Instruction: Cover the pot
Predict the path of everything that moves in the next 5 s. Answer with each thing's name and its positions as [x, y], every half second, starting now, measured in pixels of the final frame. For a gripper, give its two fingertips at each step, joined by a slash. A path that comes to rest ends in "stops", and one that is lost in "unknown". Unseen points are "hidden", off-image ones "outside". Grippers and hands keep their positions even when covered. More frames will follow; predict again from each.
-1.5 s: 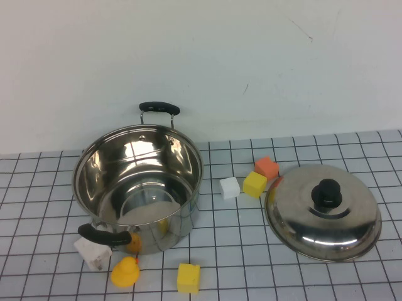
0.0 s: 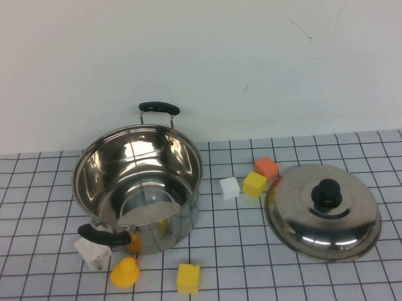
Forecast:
steel pot lid with black knob: [323, 213] [323, 213] [323, 213] [323, 213] [323, 213] [329, 180] [274, 135] [166, 148] [139, 159] [137, 172] [138, 172]
robot's right gripper: outside outside outside [332, 172]/[359, 163] [308, 190]/[332, 182] [319, 168]/[335, 163] [262, 60]/[279, 47] [125, 118]/[141, 104] [106, 123]/[123, 112] [112, 141]/[129, 131] [112, 141]/[128, 130]

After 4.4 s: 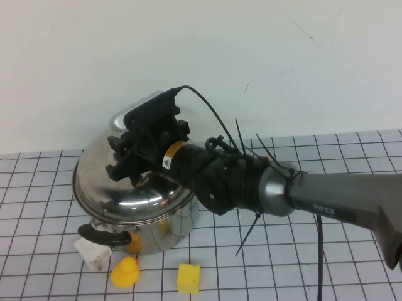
robot's right gripper: [112, 139]/[129, 129] [112, 142]/[129, 131] [112, 139]/[128, 129] [112, 141]/[128, 131] [108, 141]/[131, 126] [138, 62]/[141, 60] [302, 100]/[302, 100] outside outside outside outside

